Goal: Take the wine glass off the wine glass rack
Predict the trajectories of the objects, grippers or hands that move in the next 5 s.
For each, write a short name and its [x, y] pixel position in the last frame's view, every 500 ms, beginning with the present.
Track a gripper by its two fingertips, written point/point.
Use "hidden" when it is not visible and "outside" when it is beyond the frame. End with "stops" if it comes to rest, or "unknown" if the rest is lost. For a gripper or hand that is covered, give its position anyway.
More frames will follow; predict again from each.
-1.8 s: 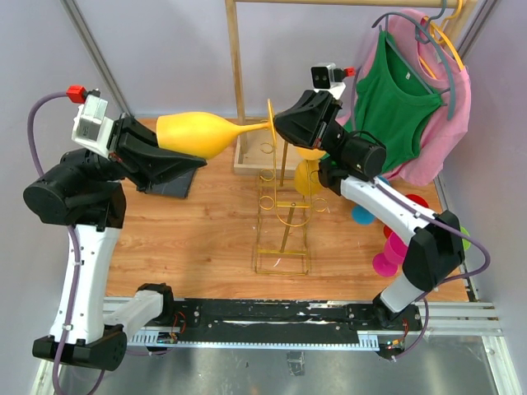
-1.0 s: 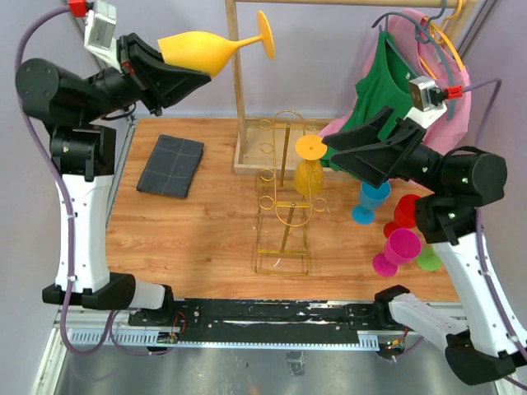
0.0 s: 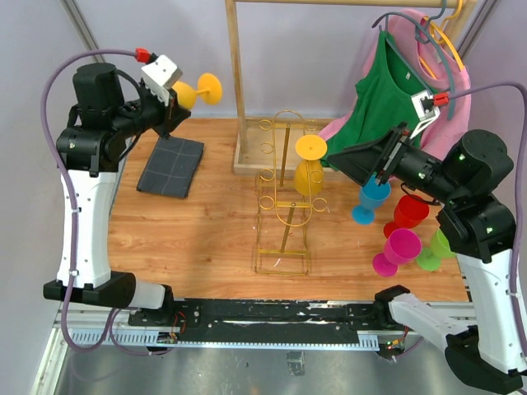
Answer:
yellow plastic wine glass: [188, 95] [186, 147] [196, 176] [204, 185] [209, 195] stops
robot's left gripper: [190, 111]/[190, 111] [191, 169]/[191, 169] [201, 191]/[201, 191] [210, 191]/[210, 191] [213, 200]/[215, 201] [210, 188]/[220, 199] [204, 158]/[220, 177] [181, 99]/[210, 116] [206, 126]/[212, 115] [209, 117]/[209, 107] [209, 118]/[209, 108]
robot's right gripper: [329, 154]/[343, 148] [330, 158]/[346, 155] [331, 163]/[351, 161] [341, 164]/[361, 163] [345, 164]/[367, 164] [344, 165]/[367, 165] [336, 149]/[361, 152] [341, 127]/[353, 138] [334, 144]/[341, 153] [327, 144]/[331, 150] [323, 146]/[325, 149]

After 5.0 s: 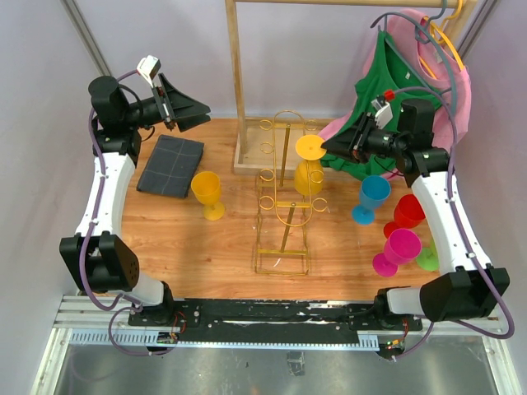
yellow plastic wine glass: [310, 166] [313, 163] [324, 159] [337, 158] [339, 161] [346, 166] [350, 170] [359, 164] [374, 127] [361, 79] [271, 70]
gold wire wine glass rack: [287, 200] [287, 200] [293, 200] [301, 201] [301, 202] [304, 203] stops
robot's left gripper: [209, 118]/[209, 108] [209, 119]/[209, 110] [209, 120]/[209, 110] [210, 121]/[209, 111] [210, 122]/[209, 112] [210, 122]/[209, 112] [210, 124]/[209, 114] [210, 123]/[209, 114] [210, 121]/[208, 112] [206, 110]/[204, 107] [206, 97]/[201, 95]
robot's right gripper: [323, 146]/[325, 149] [324, 146]/[324, 146] [336, 142]/[336, 142] [353, 144]/[353, 144] [351, 149]/[351, 149] [359, 153]/[359, 153] [362, 155]/[362, 155] [373, 155]/[373, 156] [393, 126]/[393, 127] [383, 72]/[383, 72] [301, 55]/[301, 56]

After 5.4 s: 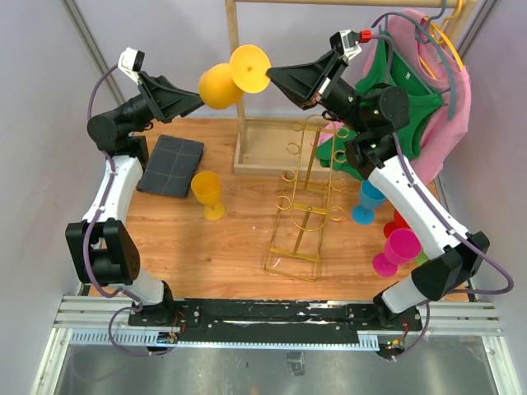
yellow plastic wine glass: [233, 78] [229, 83] [221, 89] [203, 102] [196, 122] [193, 143] [222, 165] [236, 184] [243, 199] stops
robot's left gripper: [208, 98]/[200, 97] [211, 97]/[201, 99] [211, 95]/[199, 101] [197, 114]/[197, 114] [175, 37]/[176, 37] [197, 147]/[198, 148] [240, 174]/[241, 174] [248, 188]/[249, 189] [252, 203]/[253, 203] [255, 206]/[255, 206] [250, 202]/[258, 208]
robot's right gripper: [268, 70]/[268, 70] [268, 71]/[268, 71] [262, 85]/[261, 85] [258, 90]/[258, 90] [301, 91]/[303, 91] [341, 139]/[368, 136] [342, 144]/[374, 143] [363, 153]/[397, 153] [368, 155]/[403, 156] [377, 156]/[412, 158] [374, 155]/[409, 157]

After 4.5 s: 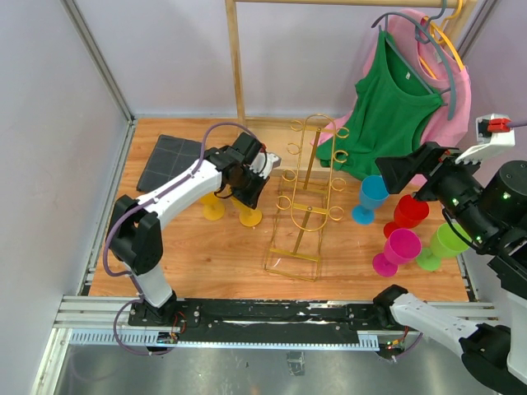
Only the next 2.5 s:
robot's left gripper: [255, 206]/[255, 206] [251, 203]/[258, 208] [249, 183]/[264, 194] [233, 159]/[253, 170] [160, 133]/[184, 136] [157, 156]/[181, 157]
robot's right gripper: [377, 156]/[412, 158] [374, 155]/[409, 157] [372, 155]/[408, 157] [369, 152]/[406, 154] [372, 169]/[409, 175] [376, 189]/[412, 195]

